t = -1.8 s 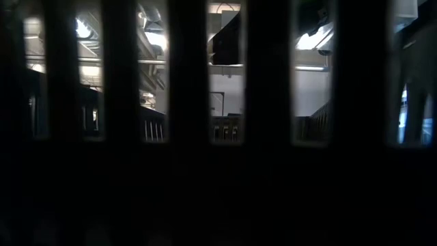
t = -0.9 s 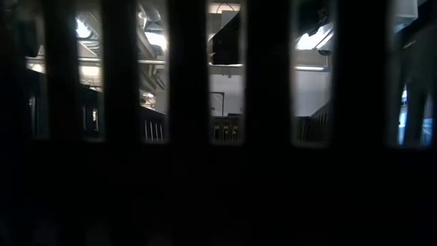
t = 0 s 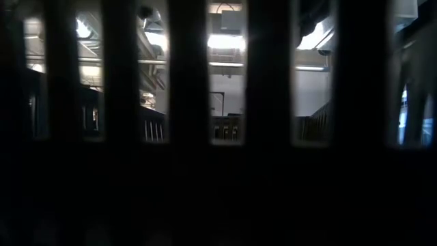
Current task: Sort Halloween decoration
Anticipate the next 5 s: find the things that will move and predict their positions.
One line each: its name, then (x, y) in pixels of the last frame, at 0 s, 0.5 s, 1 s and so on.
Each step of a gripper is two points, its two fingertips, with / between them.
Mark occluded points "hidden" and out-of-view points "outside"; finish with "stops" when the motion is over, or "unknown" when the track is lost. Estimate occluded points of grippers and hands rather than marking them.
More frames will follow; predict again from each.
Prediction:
left gripper: outside (161, 48)/(156, 46) (136, 48)/(131, 46) (111, 49)/(106, 46) (96, 49)/(92, 47) stops
right gripper: (290, 53)/(285, 44) (295, 53)/(290, 45) (292, 74)/(287, 67) (289, 94)/(283, 88) (287, 109)/(281, 105) (287, 118)/(281, 113) (285, 122)/(280, 118) (258, 106)/(254, 102) (240, 97)/(236, 92) (281, 111)/(274, 106) (311, 125)/(304, 123)

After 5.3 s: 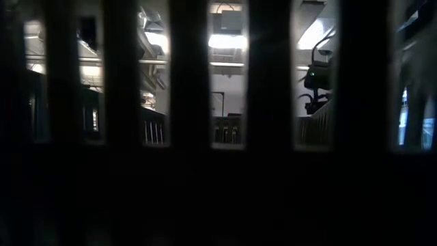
green plastic toy: hidden hidden hidden hidden hidden hidden (281, 91) hidden hidden hidden (202, 7)
left gripper: (96, 51)/(92, 49) (96, 51)/(92, 49) (96, 51)/(92, 49) (96, 51)/(92, 49) (114, 54)/(110, 52) (142, 59)/(138, 57) stops
right gripper: (315, 126)/(309, 125) (322, 128)/(315, 127) (320, 128)/(313, 127) (315, 127)/(308, 126) (312, 128)/(306, 127) (313, 126)/(308, 124) (295, 103)/(293, 99) (283, 65)/(280, 60) outside outside (225, 27)/(219, 17)

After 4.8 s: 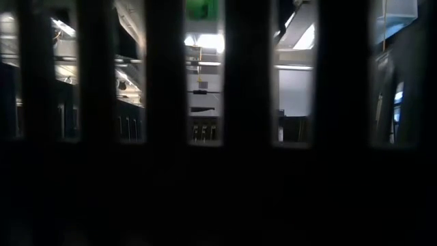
green plastic toy: (202, 7) hidden hidden (269, 62) (281, 58) hidden hidden hidden hidden hidden hidden
right gripper: (208, 10)/(203, 3) (249, 51)/(242, 38) (282, 81)/(273, 74) (281, 77)/(272, 67) (281, 59)/(273, 48) (280, 55)/(268, 47) (281, 50)/(271, 41) (281, 44)/(273, 36) (311, 52)/(305, 44) (363, 68)/(358, 61) (376, 68)/(370, 61)

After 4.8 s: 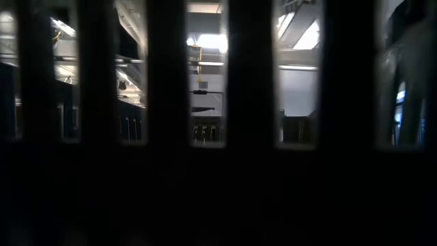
right gripper: (376, 68)/(370, 61) outside outside (362, 68)/(355, 61) (345, 67)/(339, 60) (317, 64)/(312, 58) (288, 61)/(285, 56) (202, 120)/(199, 116) (213, 126)/(208, 124) stops

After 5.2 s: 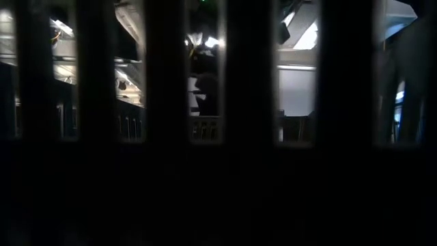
left gripper: (142, 60)/(138, 59) (140, 60)/(136, 59) (139, 60)/(135, 59) (139, 60)/(135, 59) (139, 60)/(135, 59) (139, 62)/(135, 60) (138, 70)/(134, 68) (135, 68)/(120, 69) (135, 70)/(120, 71) (123, 74)/(107, 74) (70, 82)/(61, 78)
right gripper: (209, 123)/(202, 121) (208, 128)/(202, 126) (207, 130)/(200, 128) (209, 127)/(202, 124) (201, 112)/(197, 108) (190, 82)/(183, 75) (210, 59)/(182, 56) (210, 57)/(180, 52) (210, 58)/(180, 52) (206, 60)/(181, 55) (187, 69)/(183, 65)

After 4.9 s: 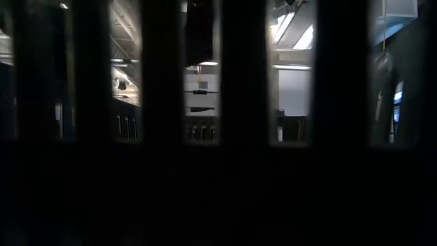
left gripper: (72, 85)/(61, 81) (65, 69)/(57, 69) (66, 57)/(60, 55) (100, 43)/(95, 43) (129, 48)/(123, 51) (131, 80)/(125, 81) (129, 98)/(122, 97) (127, 103)/(120, 101) (127, 107)/(120, 105) stops
right gripper: (187, 67)/(183, 63) (188, 78)/(184, 72) (257, 50)/(252, 43) (315, 61)/(308, 54) (337, 77)/(331, 70) (308, 82)/(303, 75) (285, 87)/(279, 80) stops

